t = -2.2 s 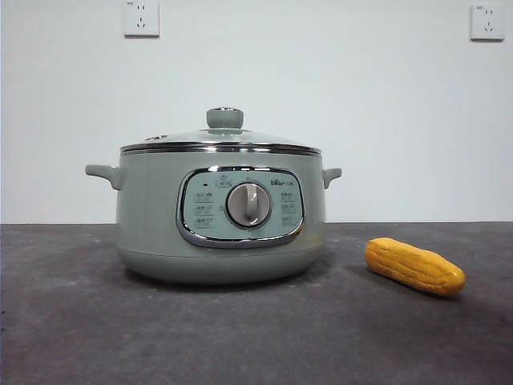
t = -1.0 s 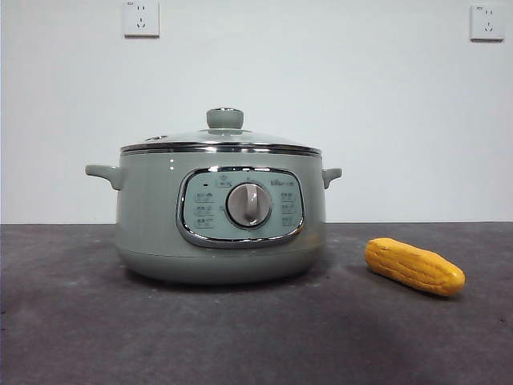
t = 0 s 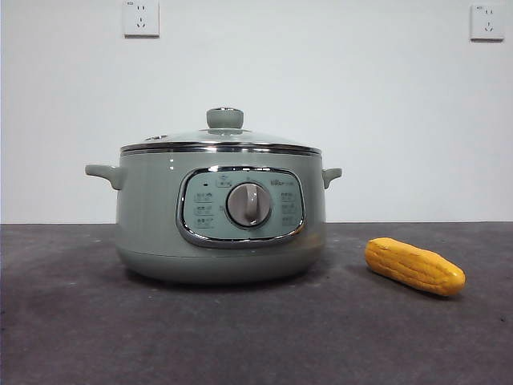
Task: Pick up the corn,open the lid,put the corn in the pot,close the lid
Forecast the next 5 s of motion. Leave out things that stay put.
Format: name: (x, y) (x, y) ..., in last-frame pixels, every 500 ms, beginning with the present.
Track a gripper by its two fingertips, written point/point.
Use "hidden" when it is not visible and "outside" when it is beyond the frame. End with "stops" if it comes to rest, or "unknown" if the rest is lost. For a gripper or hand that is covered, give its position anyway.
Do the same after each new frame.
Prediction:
yellow corn cob: (414, 266) (414, 266) (414, 266) (418, 266) (442, 144) hidden hidden hidden hidden hidden hidden
glass pot lid with knob: (221, 137) (221, 137) (221, 137) (221, 137) (221, 137) (221, 137) (221, 137) (221, 137) (221, 136) (202, 82) hidden
left gripper: outside outside outside outside outside (168, 65)/(216, 45) (205, 109)/(245, 98) (212, 127)/(241, 122) (213, 128)/(240, 124) (190, 63)/(219, 59) outside
right gripper: outside outside (417, 160)/(490, 188) (406, 273)/(460, 272) (440, 158)/(473, 148) outside outside outside outside outside outside

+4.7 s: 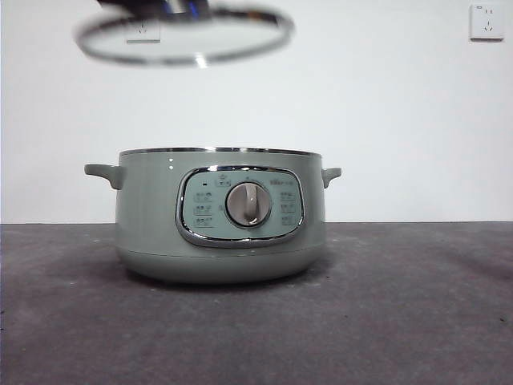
glass pot lid with knob: (184, 33) hidden hidden hidden hidden hidden (127, 12) (181, 63) (213, 128) (221, 135) (220, 137)
left gripper: (170, 4)/(200, 1) outside outside outside outside outside outside outside (209, 111)/(237, 107) (214, 127)/(241, 123) (210, 128)/(240, 124)
right gripper: outside outside (211, 153)/(241, 155) (214, 206)/(250, 205) (197, 207)/(261, 209) outside outside outside outside outside outside

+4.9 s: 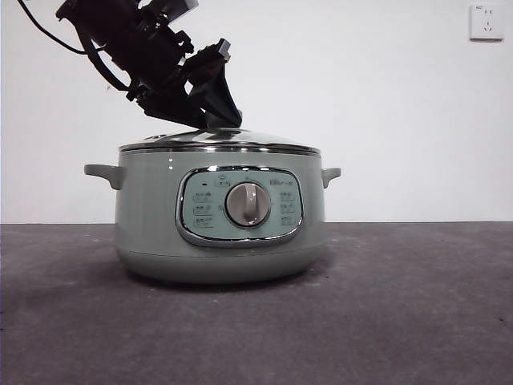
left gripper: (212, 128)/(240, 125) (199, 129)/(241, 118) outside outside outside outside outside outside outside outside outside

